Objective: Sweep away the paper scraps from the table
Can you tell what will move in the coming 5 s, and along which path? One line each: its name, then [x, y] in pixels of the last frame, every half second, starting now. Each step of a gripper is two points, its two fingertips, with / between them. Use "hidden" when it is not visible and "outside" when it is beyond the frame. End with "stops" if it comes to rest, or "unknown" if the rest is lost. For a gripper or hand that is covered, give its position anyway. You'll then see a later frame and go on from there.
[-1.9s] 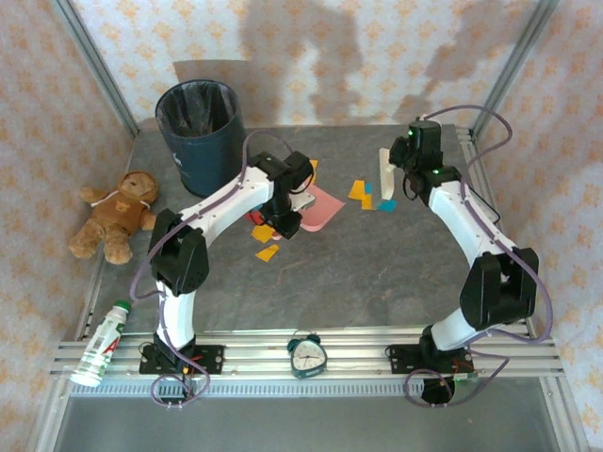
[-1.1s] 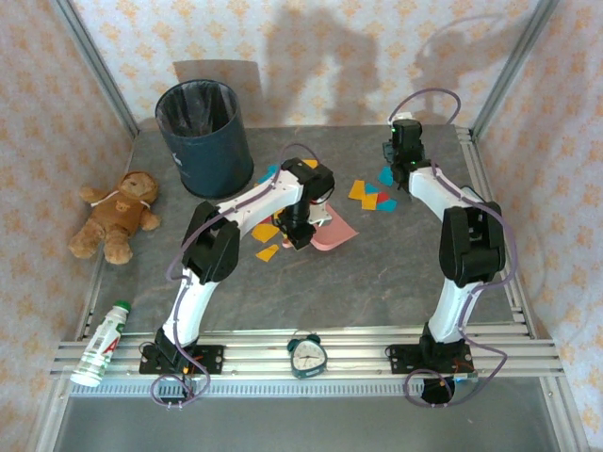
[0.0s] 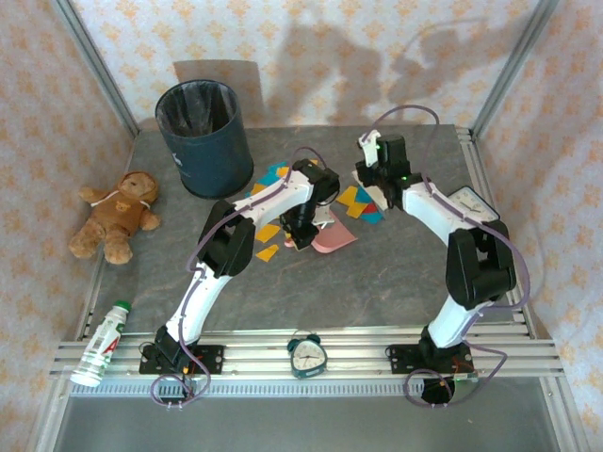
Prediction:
pink dustpan: [324, 231] [323, 230] [321, 232] [311, 241] [306, 249] [316, 245] [320, 240] [317, 241] [317, 238] stops
white hand brush: [372, 189] [360, 202] [372, 195] [376, 204] [371, 214] [356, 220] [352, 221] [357, 206] [352, 205] [347, 205] [341, 210]
orange paper scrap: [347, 196] [335, 202] [336, 203] [336, 202] [336, 202] [334, 202] hidden [343, 216] [342, 217] [341, 218] [331, 224]
orange paper scrap: [356, 209] [345, 219] [340, 226] [339, 226] [337, 226] [333, 226] hidden hidden hidden hidden hidden
blue paper scrap: [363, 196] [346, 210] [342, 216] [342, 216] [341, 215] [336, 216] [329, 218] [327, 217] [326, 214] [326, 211] hidden
blue paper scrap: [371, 217] [359, 232] [353, 236] [351, 237] [348, 238] [342, 240] [335, 244] [332, 244] [331, 241] [331, 238] [322, 241]
red paper scrap: [369, 208] [356, 223] [352, 228] [351, 228] [350, 228] [341, 232] [334, 237] [330, 238] [329, 235] [329, 232] [316, 238]
robot's left gripper: [294, 243]/[297, 248] [294, 242]/[297, 246] [290, 245]/[294, 249] [283, 242]/[286, 246] [272, 259]/[275, 264] [285, 255]/[288, 259] [288, 251]/[291, 256] [282, 252]/[285, 257] [280, 251]/[283, 255] [284, 248]/[287, 252] [286, 247]/[289, 251]
robot's right gripper: [362, 165]/[368, 162] [352, 177]/[359, 174] [364, 167]/[371, 165] [374, 167]/[382, 166] [369, 182]/[377, 181] [352, 188]/[359, 187] [349, 191]/[355, 189] [364, 175]/[371, 175] [367, 168]/[374, 168] [342, 174]/[349, 173] [333, 177]/[340, 176]

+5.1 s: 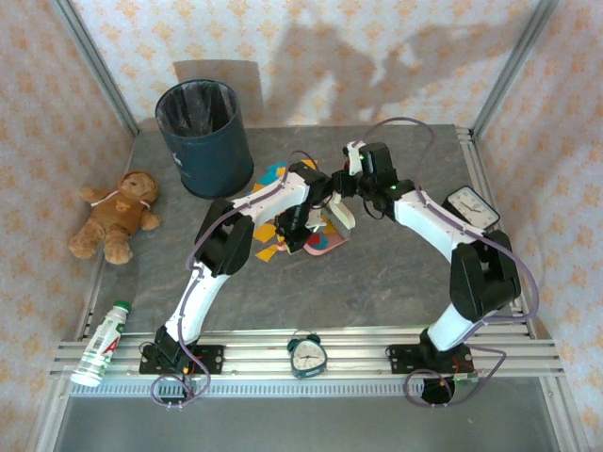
pink dustpan: [318, 234] [317, 234] [317, 221] [316, 181] [295, 133] [254, 93] [219, 77] [206, 73] [204, 76] [200, 78] [198, 74]
white hand brush: [339, 212] [349, 202] [367, 201] [380, 201] [380, 204] [380, 205] [380, 207] [380, 207] [380, 209] [380, 209] [359, 206]
orange paper scrap: [329, 226] [329, 226] [329, 212] [327, 169] [303, 119] [259, 80] [215, 67] [195, 73] [194, 79] hidden hidden
orange paper scrap: hidden hidden hidden [303, 187] [284, 145] [250, 108] hidden hidden hidden hidden hidden
blue paper scrap: hidden hidden hidden [312, 163] [286, 116] [242, 80] hidden hidden hidden hidden hidden
blue paper scrap: [319, 242] [320, 243] [321, 231] [322, 191] [305, 139] [270, 94] [231, 74] [209, 72] [206, 76] hidden hidden
red paper scrap: [313, 239] [313, 240] [313, 228] [312, 191] [296, 145] [264, 105] [230, 87] [212, 81] hidden hidden hidden
robot's left gripper: [286, 247]/[289, 251] [285, 248]/[288, 252] [286, 242]/[290, 246] [290, 210]/[295, 214] [282, 167]/[288, 169] [255, 136]/[261, 136] [235, 119]/[240, 116] [230, 106]/[233, 101] [234, 98]/[234, 92] [231, 89]/[228, 83] [230, 84]/[227, 78]
robot's right gripper: [335, 178]/[341, 176] [348, 171]/[355, 170] [375, 172]/[383, 172] [381, 176]/[389, 176] [381, 177]/[389, 177] [381, 178]/[389, 178] stops

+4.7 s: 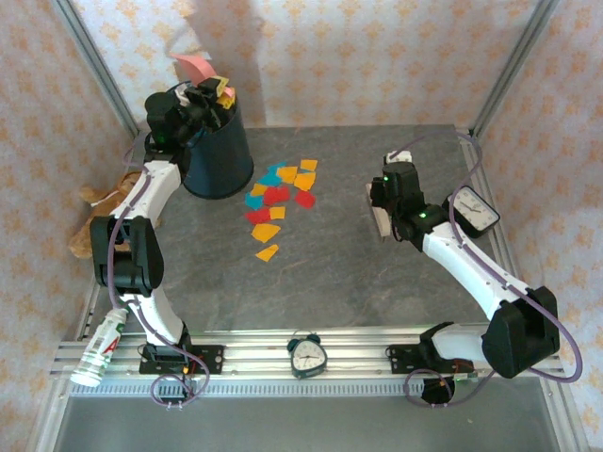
pink dustpan: [198, 79] [198, 71] [196, 72] [198, 107] [217, 124] [243, 140] [258, 152] [253, 150] [251, 148] [253, 151] [273, 175]
white hand brush: [380, 209] [346, 204] [308, 200] [276, 206] [288, 211] [318, 215] [342, 218] [331, 223] [307, 236] [294, 243] [325, 231]
orange paper scrap: [267, 252] [267, 252] [267, 252] [267, 252] [267, 253] [268, 253] [268, 253] [268, 253] [269, 253] [275, 251] [300, 241]
orange paper scrap: [265, 232] [265, 232] [265, 232] [265, 232] [274, 233] [300, 235] [336, 240] [349, 244] stops
orange paper scrap: [277, 213] [277, 213] [277, 213] hidden hidden hidden hidden [361, 224] hidden hidden hidden
red paper scrap: [258, 216] [258, 216] [258, 216] [258, 216] [271, 216] [298, 218] [326, 220] hidden hidden [342, 227] [344, 226]
blue paper scrap: [253, 201] [253, 201] [253, 201] [253, 201] [268, 201] [297, 203] [333, 208] [347, 209] hidden hidden hidden
orange paper scrap: [259, 189] [259, 189] [259, 189] [259, 189] [275, 190] [304, 193] [328, 197] hidden hidden hidden hidden
red paper scrap: [276, 194] [276, 194] [276, 194] [276, 194] [293, 193] [319, 192] [339, 192] hidden hidden [355, 196] [353, 196]
red paper scrap: [304, 199] [304, 199] [304, 199] [304, 199] [314, 201] [334, 205] [357, 210] [360, 212] hidden hidden hidden
orange paper scrap: [304, 180] [304, 180] [304, 180] hidden hidden [317, 180] [327, 183] [328, 183] hidden hidden hidden
robot's left gripper: [230, 87]/[226, 81] [230, 83]/[228, 77] [220, 111]/[223, 106] [208, 156]/[214, 155] [214, 172]/[221, 172] [231, 183]/[238, 184] [240, 198]/[247, 200] [228, 185]/[235, 188] [228, 185]/[235, 187] [230, 187]/[237, 190] [247, 198]/[254, 201]
robot's right gripper: [381, 181]/[389, 181] [371, 178]/[378, 179] [325, 165]/[331, 167] [290, 172]/[295, 175] [301, 184]/[306, 187] [335, 184]/[342, 186] [362, 187]/[369, 188] [330, 188]/[337, 189] [282, 208]/[287, 207] [302, 205]/[308, 205] [342, 192]/[349, 193]

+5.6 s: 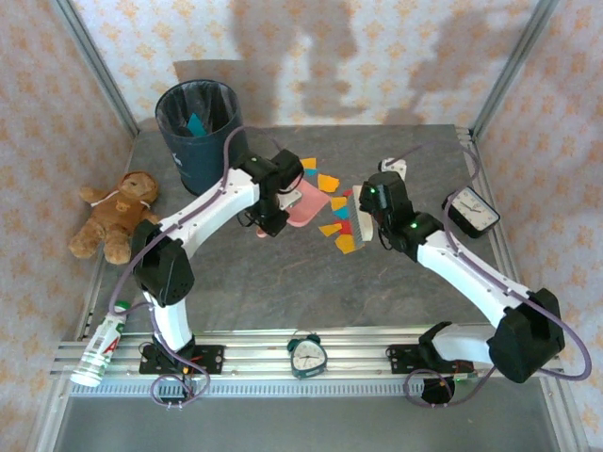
pink dustpan: [298, 204] [299, 235] [301, 250] [308, 251] [313, 247] [312, 247] [312, 246] [312, 245] [313, 239] stops
white hand brush: [362, 216] [384, 223] [387, 233] [374, 233] [365, 231] [369, 224] [373, 216] [373, 210] [358, 205] [352, 204] [349, 202]
orange paper scrap: [347, 243] [349, 243] [349, 243] [348, 243] [346, 244] [340, 245] [333, 246] [332, 246] [333, 240] [331, 237] [328, 236]
red paper scrap: [347, 226] [348, 226] [348, 226] [347, 227] [345, 230] [337, 231] [329, 232] [328, 233] [329, 227] stops
blue paper scrap: [343, 212] [344, 211] [344, 211] [343, 211] [341, 209] [338, 205] [335, 201] [334, 201] hidden hidden hidden
red paper scrap: [351, 196] [354, 197] [354, 197] [353, 197] hidden hidden [349, 197] [348, 197] [340, 201] [332, 206] [323, 211]
red paper scrap: hidden [363, 209] [362, 209] hidden hidden hidden [349, 216] [349, 216] [346, 216] [336, 217] [324, 219]
robot's left gripper: [267, 227]/[272, 231] [267, 251]/[271, 256] [270, 264]/[274, 269] [277, 264]/[280, 268] [282, 259]/[285, 263] [283, 255]/[286, 260] [279, 258]/[282, 263] [279, 256]/[282, 261] [281, 252]/[284, 257] stops
robot's right gripper: [370, 185]/[378, 186] [395, 191]/[403, 192] [383, 198]/[391, 198] [366, 199]/[374, 198] [352, 201]/[359, 200] [344, 197]/[352, 195] [366, 185]/[374, 184] [372, 180]/[380, 179] [348, 175]/[355, 173] [337, 184]/[344, 181] [343, 178]/[350, 175]

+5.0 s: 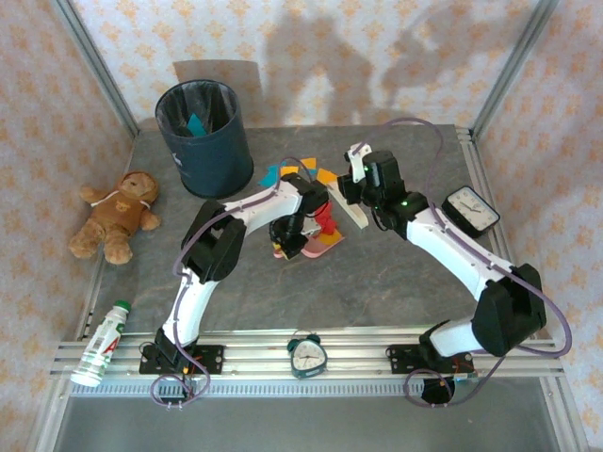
white hand brush: [349, 202] [347, 197] [342, 194] [333, 204] [335, 212] [350, 199] [344, 201] [333, 210] [337, 214] [353, 201] [345, 196]
orange paper scrap: [328, 236] [324, 236] [320, 236] [319, 236] [312, 240] [313, 242] [309, 242] [307, 237] [312, 240] stops
red paper scrap: [326, 226] [322, 227] [319, 227] [317, 228] [306, 238] [308, 239] [303, 239] [301, 234] [305, 238] stops
orange paper scrap: hidden hidden [321, 193] hidden hidden [323, 205] [320, 205] [312, 209] [314, 218] stops
orange paper scrap: [326, 176] [324, 177] [323, 178] [323, 178] hidden [327, 188] [323, 190] [314, 199] [319, 207] stops
robot's right gripper: [343, 178]/[350, 175] [346, 166]/[353, 164] [330, 168]/[336, 165] [321, 180]/[327, 176] [326, 182]/[333, 179] [348, 169]/[356, 167] [333, 168]/[340, 166] [319, 181]/[325, 177] [325, 188]/[332, 185] [346, 176]/[353, 174] [338, 166]/[345, 163]

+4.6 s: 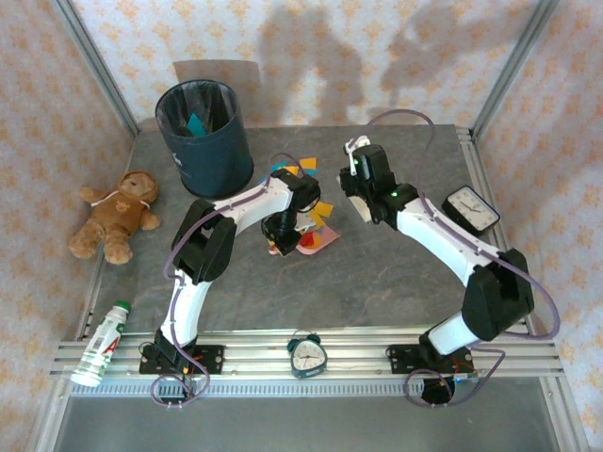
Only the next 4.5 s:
pink dustpan: [307, 233] [307, 232] [307, 232] [308, 231] [309, 228] [310, 202] [304, 170] [284, 130] [254, 97] [229, 77]
white hand brush: [356, 198] [343, 196] [333, 202] [334, 213] [345, 200] [375, 198] [378, 202] [376, 203] stops
orange paper scrap: hidden hidden hidden hidden hidden [303, 207] [296, 179] [276, 140] [251, 111] [227, 91]
orange paper scrap: [313, 240] [313, 240] [313, 240] [314, 239] [316, 235] [317, 213] [313, 177] [296, 133] [269, 100] [242, 79]
red paper scrap: [306, 239] [306, 239] [307, 239] [308, 240] [309, 236] [309, 213] [306, 181] [289, 139] [264, 107] [237, 86]
orange paper scrap: [316, 220] [316, 220] [315, 222] [312, 224] [313, 221] [312, 194] [298, 158] [273, 116] [243, 88] [211, 69]
red paper scrap: hidden hidden hidden hidden hidden [310, 191] [302, 161] [280, 119] [248, 90] [220, 73]
red paper scrap: hidden hidden hidden hidden hidden [312, 201] [306, 169] [286, 128] [259, 99] [232, 79]
orange paper scrap: [322, 209] [322, 208] [318, 212] [315, 218] [316, 215] [315, 187] [306, 154] [282, 112] [248, 83] [214, 66]
robot's left gripper: [278, 249]/[282, 253] [278, 248]/[282, 252] [278, 248]/[282, 252] [279, 248]/[283, 252] [280, 244]/[284, 248] [281, 226]/[286, 230] [283, 204]/[288, 206] [277, 167]/[283, 168] [255, 142]/[261, 141] [242, 121]/[247, 118]
robot's right gripper: [348, 171]/[355, 169] [334, 166]/[341, 164] [320, 175]/[326, 172] [322, 181]/[328, 178] [337, 171]/[344, 169] [373, 170]/[381, 169] [378, 178]/[387, 177] stops

